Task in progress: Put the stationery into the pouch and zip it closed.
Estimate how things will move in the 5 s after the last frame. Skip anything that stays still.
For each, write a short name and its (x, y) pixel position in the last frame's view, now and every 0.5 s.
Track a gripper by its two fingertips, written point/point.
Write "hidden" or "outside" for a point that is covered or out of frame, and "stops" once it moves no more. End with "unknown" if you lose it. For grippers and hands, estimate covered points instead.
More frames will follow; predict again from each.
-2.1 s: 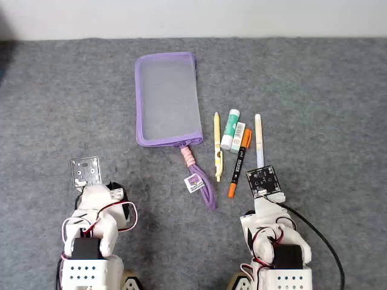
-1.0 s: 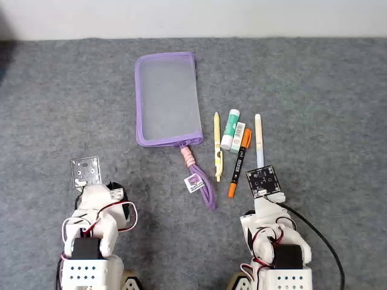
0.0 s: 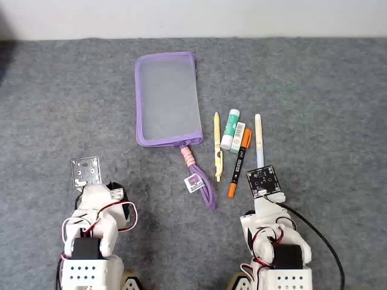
purple mesh zipper pouch: (168, 100) (168, 100) (168, 100) (168, 100) (168, 100) (168, 100) (167, 99) (165, 97) (167, 100) (166, 105) (173, 110)
left gripper: (108, 185)/(112, 183) (108, 185)/(112, 183) (108, 185)/(112, 183) (108, 185)/(112, 183) (108, 185)/(112, 183) (108, 185)/(112, 183) (108, 185)/(112, 183) (108, 185)/(112, 183) (108, 185)/(112, 183) (108, 185)/(112, 183) (96, 166)/(100, 164)
right gripper: (252, 211)/(257, 210) (254, 205)/(259, 204) (238, 184)/(246, 181) (212, 156)/(221, 150) (185, 143)/(200, 136) (183, 141)/(192, 137) (185, 135)/(190, 132) (185, 123)/(190, 121) (181, 113)/(185, 111) (171, 110)/(176, 107) (179, 104)/(184, 101)

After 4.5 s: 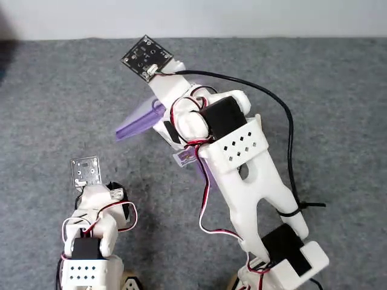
purple mesh zipper pouch: (166, 105) (173, 110) (180, 115) (182, 122) (175, 133) (168, 144) (159, 151) (148, 151) (138, 151) (135, 157) (135, 161)
left gripper: (108, 185)/(112, 183) (96, 166)/(100, 164) (84, 147)/(89, 146) (87, 138)/(91, 137) (110, 143)/(115, 142) (134, 148)/(139, 147) (140, 149)/(148, 149) (118, 147)/(133, 147) (97, 144)/(118, 144) (69, 144)/(106, 141) (58, 145)/(94, 140)
right gripper: (171, 110)/(176, 107) (179, 104)/(184, 101) (186, 98)/(191, 95) (187, 100)/(192, 97) (176, 114)/(181, 110) (165, 128)/(170, 124) (156, 137)/(161, 133) (150, 139)/(154, 135) (143, 141)/(148, 137) (132, 151)/(136, 147) (129, 156)/(133, 152)

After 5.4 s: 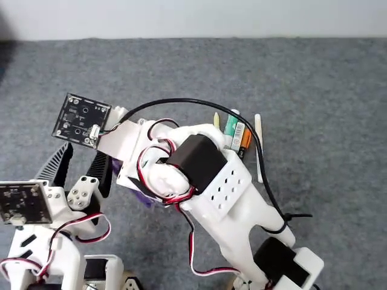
purple mesh zipper pouch: (132, 166) (130, 166) (125, 166) (119, 167) (112, 169) (112, 169) (115, 169) (119, 169) (123, 172) stops
left gripper: (69, 141)/(105, 140) (55, 138)/(92, 134) (61, 145)/(98, 145) (61, 153)/(92, 153) (59, 160)/(82, 161) (77, 174)/(86, 175) (83, 181)/(87, 181) (81, 181)/(86, 181) (80, 178)/(85, 178) stops
right gripper: (124, 164)/(128, 159) (124, 164)/(128, 159) (120, 174)/(124, 169) (121, 183)/(125, 178) (124, 191)/(128, 186) (151, 190)/(154, 186) (172, 183)/(176, 178) (192, 167)/(199, 162) (215, 147)/(228, 140) (228, 131)/(245, 126) (234, 126)/(251, 124)

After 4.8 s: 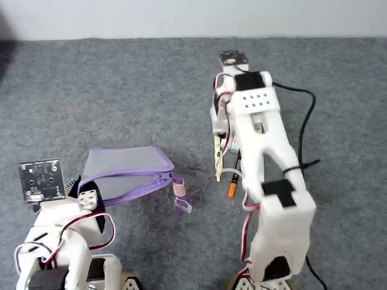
purple mesh zipper pouch: (126, 173) (126, 173) (126, 173) (126, 172) (137, 165) (157, 156) (161, 155) stops
pastel cream and blue pen: (259, 148) hidden hidden (256, 146) (241, 138) (214, 123) (196, 101) (196, 102) (168, 116) (150, 139) (154, 160)
left gripper: (79, 176)/(84, 177) (79, 176)/(84, 177) (79, 176)/(84, 177) (79, 175)/(84, 176) (92, 167)/(97, 168) (117, 156)/(122, 157) (122, 154)/(127, 156) stops
right gripper: (227, 125)/(244, 123) (245, 127)/(260, 126) (253, 129)/(263, 128) (250, 125)/(257, 124) (232, 114)/(240, 112) (204, 99)/(216, 95) (188, 77)/(206, 74) (189, 81)/(206, 78) (157, 101)/(172, 96) (136, 113)/(150, 103) (181, 108)/(194, 97)

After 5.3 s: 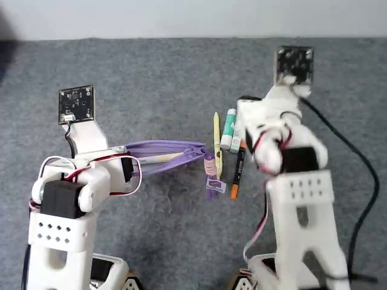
orange and black marker: (240, 164) (240, 164) (240, 164) (239, 164) (240, 163) (241, 164) (242, 164) (243, 165) (211, 149) (172, 125) (158, 115)
yellow pen: (218, 147) (218, 147) (218, 147) (216, 147) (216, 147) (214, 147) (211, 147) (209, 147) (208, 147) (208, 147) hidden
green and white glue stick: (229, 129) (229, 129) (229, 129) (227, 128) (227, 128) (225, 128) (223, 127) (220, 127) (220, 127) (220, 127) hidden
eraser with barcode sleeve: (237, 138) (237, 138) (237, 138) (235, 135) (236, 135) (234, 134) (231, 134) (229, 134) hidden hidden hidden
right gripper: (239, 104)/(249, 97) (241, 125)/(258, 124) (241, 138)/(255, 137) (236, 134)/(252, 133) (242, 135)/(255, 134) (242, 133)/(254, 133) (241, 131)/(251, 131) (240, 129)/(249, 128) (205, 113)/(220, 110) (161, 94)/(179, 87) (140, 89)/(158, 79)

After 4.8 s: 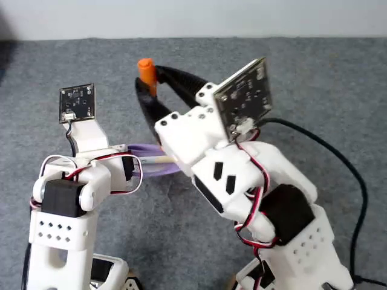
orange and black marker: (155, 108) (162, 127) (154, 137) (157, 158) stops
green and white glue stick: hidden (220, 127) (220, 127) hidden (220, 127) (220, 127) (220, 127) (219, 127) (222, 129) (223, 133) (222, 135)
right gripper: (137, 79)/(155, 70) (144, 103)/(162, 92) (128, 121)/(143, 107) (150, 118)/(172, 98) (200, 120)/(217, 109) (221, 120)/(237, 116) (219, 119)/(236, 118) (215, 122)/(230, 120) (220, 124)/(235, 123) (218, 128)/(233, 126) (216, 132)/(229, 130)

